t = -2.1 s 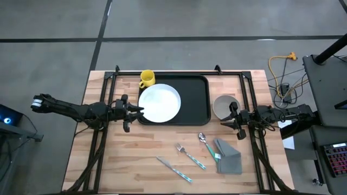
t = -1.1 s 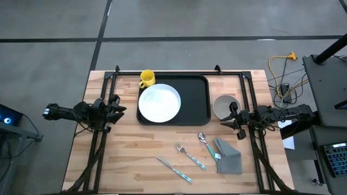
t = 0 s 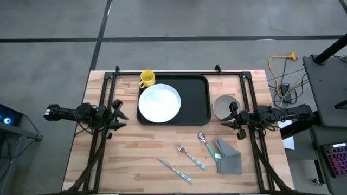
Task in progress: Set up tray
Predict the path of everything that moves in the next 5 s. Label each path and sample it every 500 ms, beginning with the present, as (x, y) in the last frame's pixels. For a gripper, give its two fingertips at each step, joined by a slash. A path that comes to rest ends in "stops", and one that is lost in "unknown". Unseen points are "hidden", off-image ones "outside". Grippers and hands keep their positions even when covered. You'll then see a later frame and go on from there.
robot's left gripper: (129, 119)/(127, 123) (133, 119)/(132, 123) (135, 121)/(134, 125) stops
robot's right gripper: (221, 123)/(220, 121) (221, 123)/(220, 121) (221, 123)/(220, 121) (221, 123)/(220, 121) (221, 123)/(220, 121) (221, 123)/(220, 121) (221, 123)/(220, 121) (221, 123)/(221, 120) (222, 121)/(222, 119) (230, 116)/(230, 113) (262, 101)/(263, 98)

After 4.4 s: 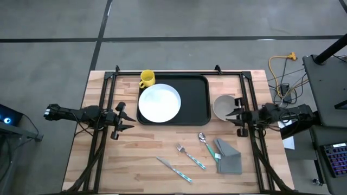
robot's right gripper: (226, 119)/(225, 116) (261, 101)/(261, 99) (268, 99)/(268, 96) (235, 92)/(235, 90) (223, 98)/(224, 96) (220, 103)/(221, 101) (222, 110)/(223, 108) (219, 119)/(219, 116) (220, 120)/(221, 115) (224, 123)/(225, 117) (224, 122)/(225, 117)

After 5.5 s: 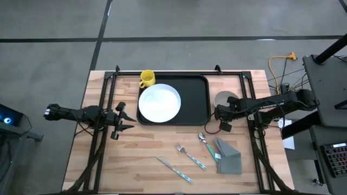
grey bowl: (227, 104) (212, 94) (184, 92) (170, 97) (161, 100) stops
robot's right gripper: (223, 115)/(223, 115) (212, 107)/(212, 107) (187, 106)/(187, 106) (171, 110)/(171, 110) (165, 111)/(165, 111) (165, 113)/(165, 113) (165, 111)/(165, 111) (165, 111)/(165, 111) (166, 112)/(165, 110) (168, 112)/(167, 109) (172, 112)/(172, 110)

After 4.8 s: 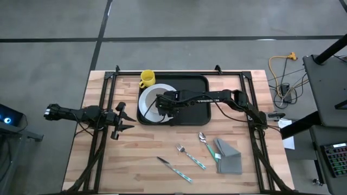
robot's right gripper: (169, 112)/(168, 109) (179, 114)/(180, 111) (182, 124)/(183, 122) (183, 133)/(184, 131) (187, 130)/(188, 128) (194, 139)/(195, 136) (212, 157)/(212, 154) (215, 162)/(215, 160) (218, 161)/(220, 156) (223, 161)/(226, 150) (226, 156)/(229, 147)

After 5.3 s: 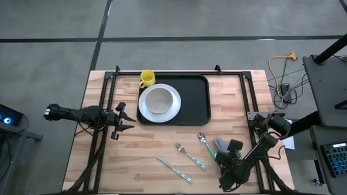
grey cloth napkin: (228, 157) (227, 153) (224, 127) (221, 100) (214, 75) (196, 82) (193, 90) (195, 96) (196, 99) (196, 102) (196, 104)
robot's right gripper: (226, 155)/(228, 148) (230, 142)/(230, 142) (230, 116)/(230, 116) (229, 92)/(229, 92) (224, 67)/(224, 67) (199, 83)/(199, 83) (194, 100)/(194, 100) (199, 105)/(199, 105) (199, 107)/(199, 107) (204, 116)/(205, 112) (201, 115)/(202, 109)

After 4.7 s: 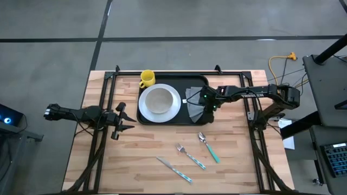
robot's right gripper: (202, 115)/(203, 111) (204, 117)/(205, 110) (200, 113)/(200, 106) (198, 111)/(198, 104) (196, 106)/(198, 100) (194, 105)/(195, 99) (193, 106)/(195, 100) (193, 102)/(194, 96) (193, 100)/(194, 95) stops

